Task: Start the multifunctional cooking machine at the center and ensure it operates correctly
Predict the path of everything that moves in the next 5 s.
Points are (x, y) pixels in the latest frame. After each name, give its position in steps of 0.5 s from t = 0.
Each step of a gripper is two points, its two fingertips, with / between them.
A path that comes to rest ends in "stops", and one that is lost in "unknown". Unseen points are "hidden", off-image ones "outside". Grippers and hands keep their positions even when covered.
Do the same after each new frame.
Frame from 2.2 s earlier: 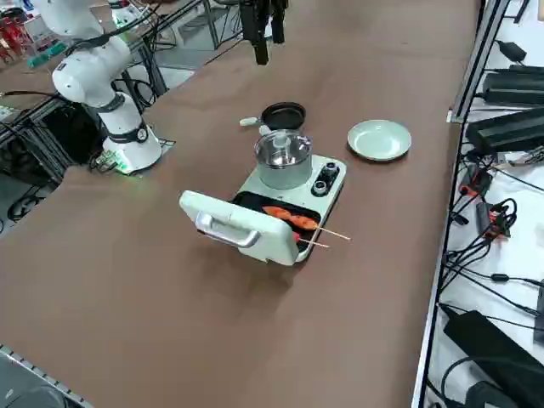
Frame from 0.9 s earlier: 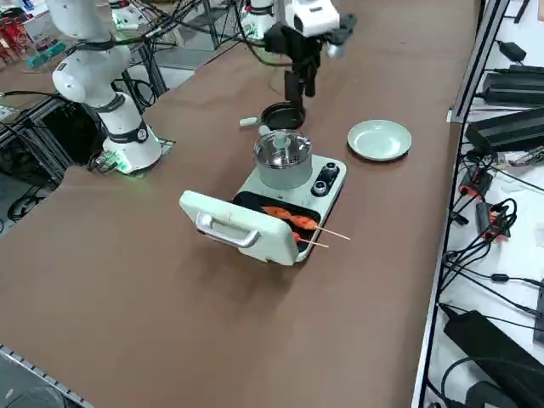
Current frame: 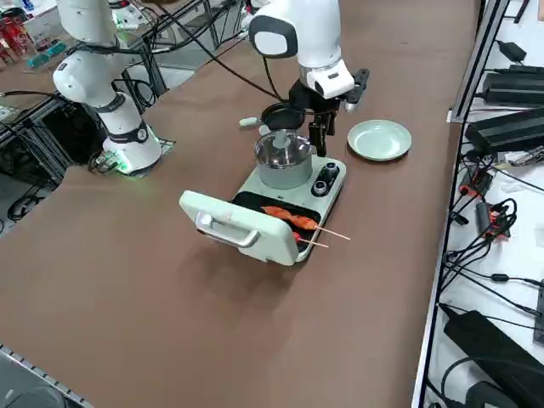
gripper: (322, 156)/(332, 135) (332, 162)/(341, 144) (331, 172)/(339, 154) (327, 175)/(334, 159) (327, 178)/(334, 163) (328, 177)/(335, 164) (330, 174)/(334, 165) stops

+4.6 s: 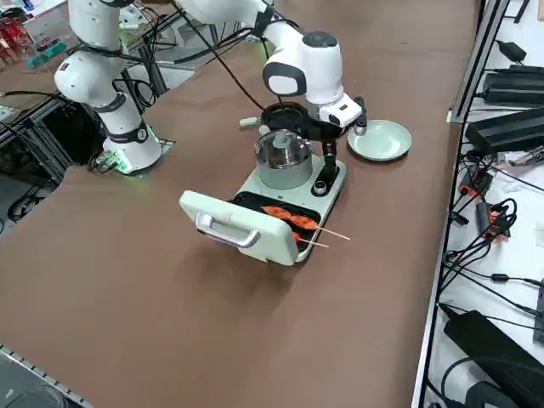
gripper: (332, 174)/(332, 165) (333, 174)/(330, 165) (334, 174)/(328, 166) (335, 173)/(327, 166) (336, 173)/(326, 167) (336, 173)/(326, 167) (341, 179)/(321, 167) (351, 174)/(329, 158) (357, 165)/(333, 148) (349, 145)/(333, 123) (331, 118)/(331, 95)

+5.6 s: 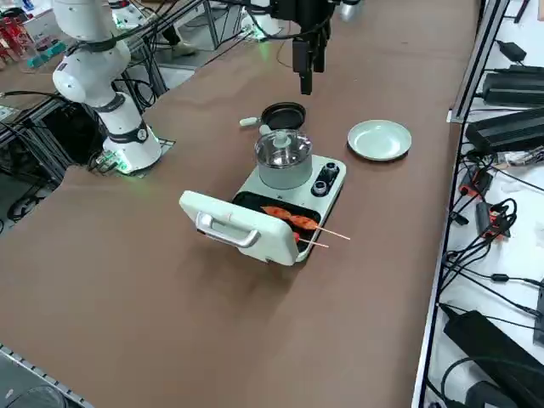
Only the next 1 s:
gripper: (303, 93)/(316, 73) (277, 84)/(294, 63) (273, 76)/(290, 55)

